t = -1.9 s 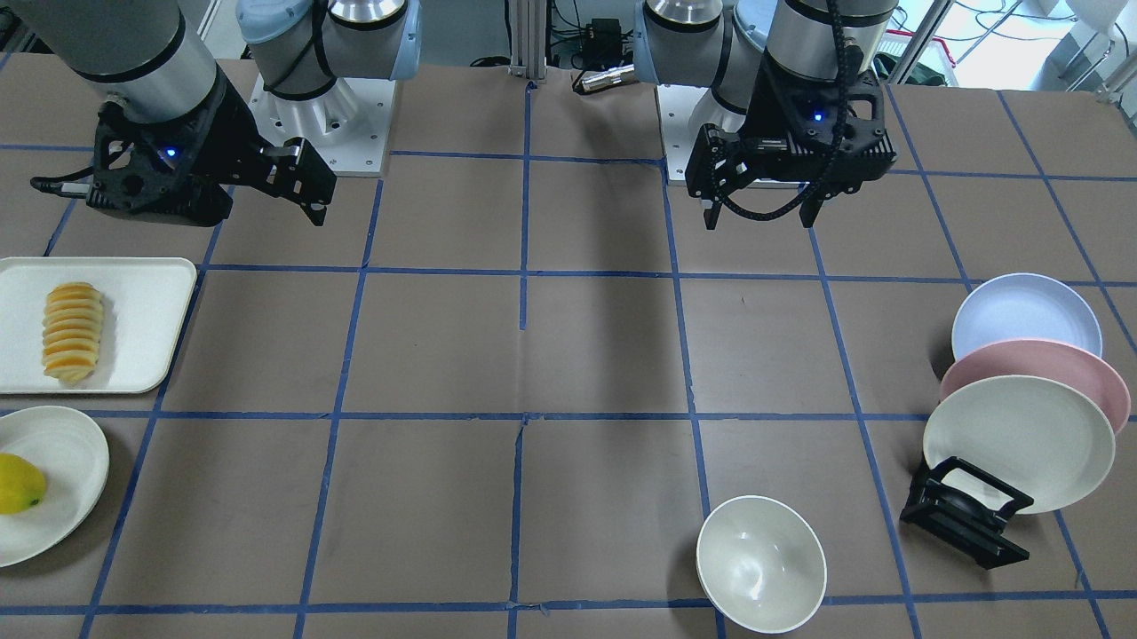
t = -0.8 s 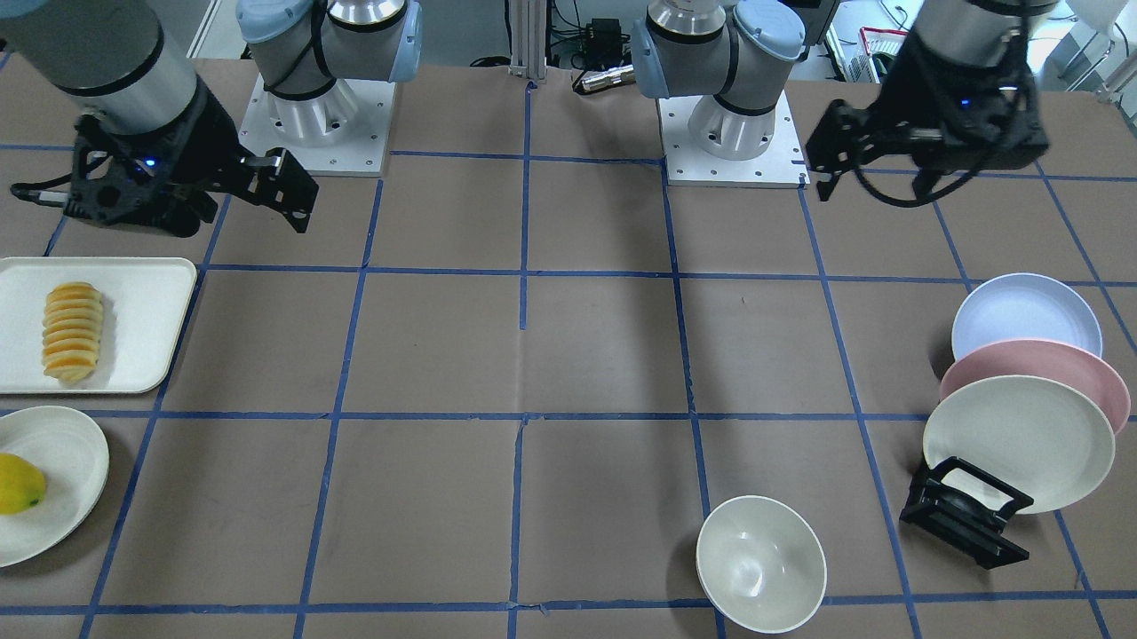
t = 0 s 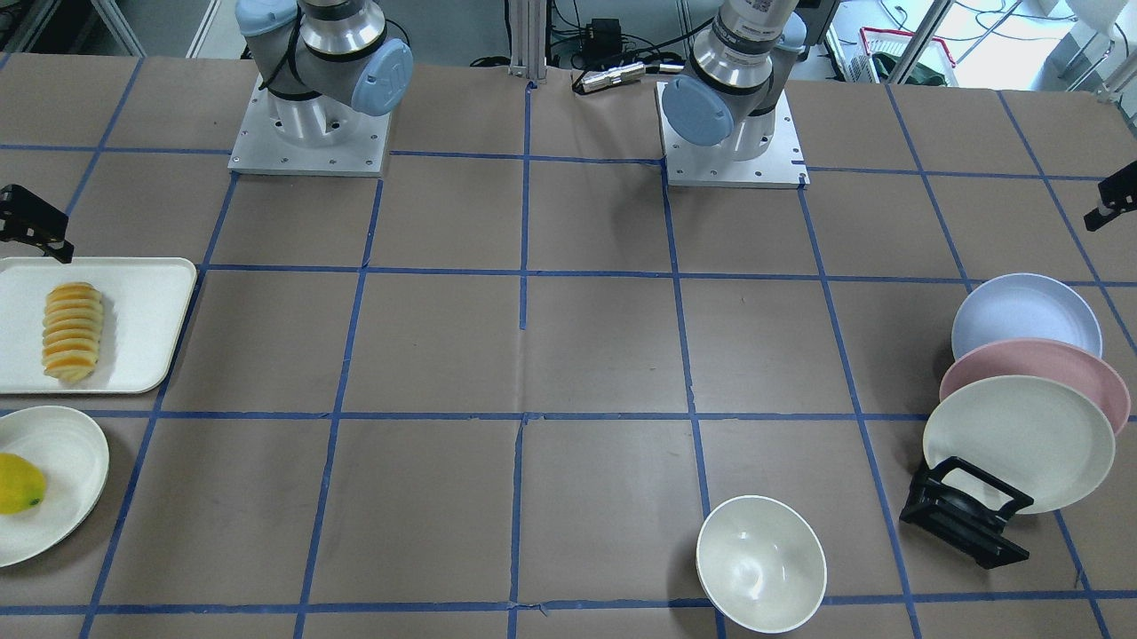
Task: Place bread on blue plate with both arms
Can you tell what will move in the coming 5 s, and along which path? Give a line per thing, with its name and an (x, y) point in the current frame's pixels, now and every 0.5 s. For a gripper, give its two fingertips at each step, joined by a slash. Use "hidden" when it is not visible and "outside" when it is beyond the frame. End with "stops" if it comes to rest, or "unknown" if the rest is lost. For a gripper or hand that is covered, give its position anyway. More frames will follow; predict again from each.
striped yellow bread loaf: (73, 330) (73, 330) (73, 330) (73, 330) (73, 330) (70, 328) (67, 326) (41, 319) (3, 311) (56, 314) (112, 318)
blue plate: (1027, 327) (1027, 327) (1027, 327) (1027, 327) (1027, 326) (1025, 324) (1024, 322) (1023, 288) (1022, 235) (865, 290) (705, 346)
robot's left gripper: outside/(1089, 225) outside/(1085, 279) (1121, 335)/(1069, 321) (1115, 354)/(1069, 342) (1094, 359)/(1080, 355) (1084, 357)/(1084, 357) (1089, 349)/(1089, 349) (1092, 300)/(1092, 300) (1065, 231)/(1065, 231) (933, 277)/(933, 277) (771, 365)/(771, 365)
robot's right gripper: (77, 260)/outside (63, 271)/outside (76, 293)/(2, 312) (90, 318)/(20, 337) (110, 318)/(45, 338) (109, 322)/(54, 338) (82, 322)/(64, 327) (27, 320)/(14, 323) (2, 318)/outside (63, 319)/(54, 319) (131, 322)/(122, 321)

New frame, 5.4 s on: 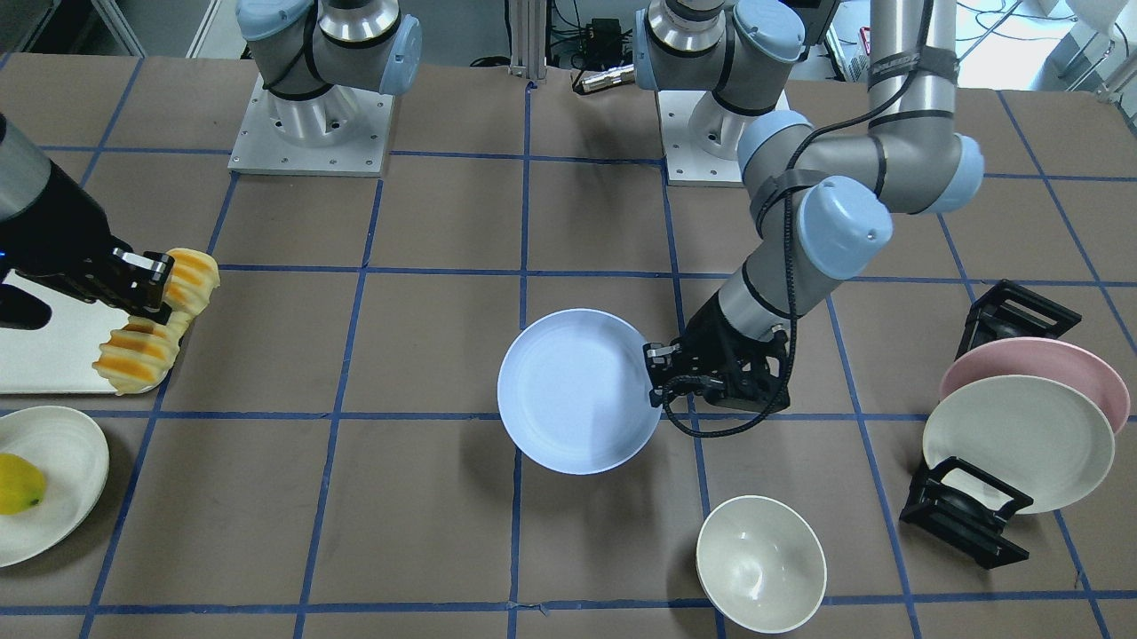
striped yellow bread loaf: (156, 321) (232, 323) (319, 349) (407, 379) (474, 391) (505, 398) stops
blue plate: (579, 390) (524, 395) stops
robot's left gripper: (659, 399)/(659, 399) (596, 401)/(596, 401) (600, 408)/(593, 407) (696, 379)/(629, 374) (772, 282)/(690, 275) (799, 238)/(714, 234) (797, 230)/(712, 227) (798, 223)/(713, 221) stops
robot's right gripper: (174, 321)/(165, 320) (249, 322)/(240, 321) (313, 348)/(304, 347) (411, 372)/(403, 372) (491, 388)/(483, 389) (518, 394)/(511, 395) (526, 394)/(516, 395) (547, 394)/(492, 401) (526, 385)/(458, 390) (402, 362)/(324, 356) (306, 289)/(223, 274)

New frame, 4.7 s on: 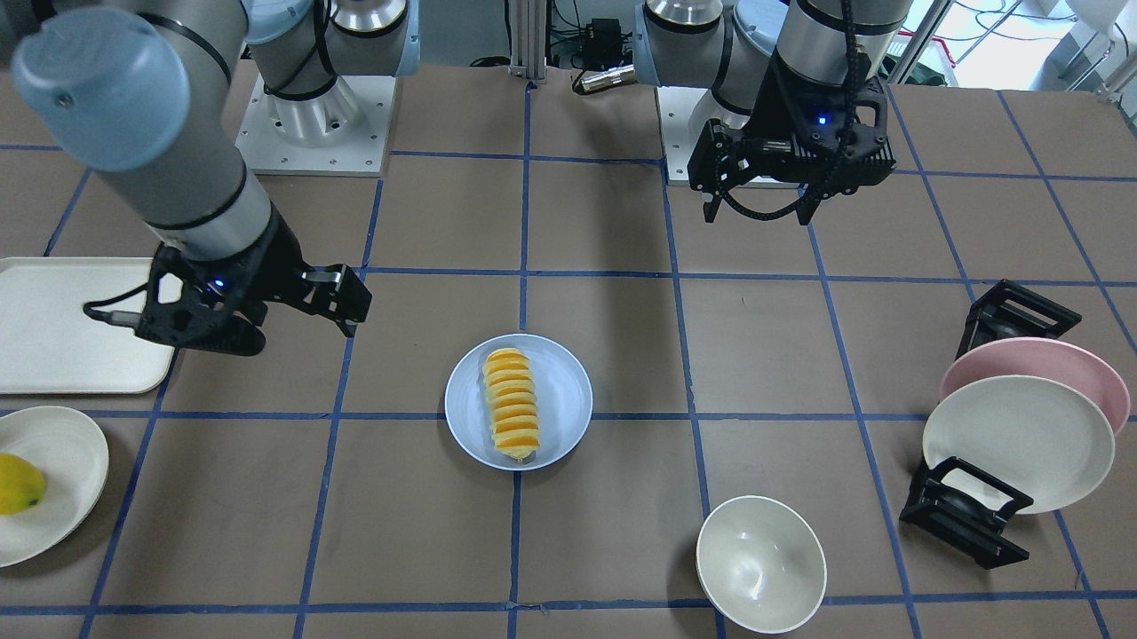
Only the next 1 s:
robot's right gripper: (362, 335)/(281, 325) (283, 277)/(198, 262) (296, 263)/(208, 250)

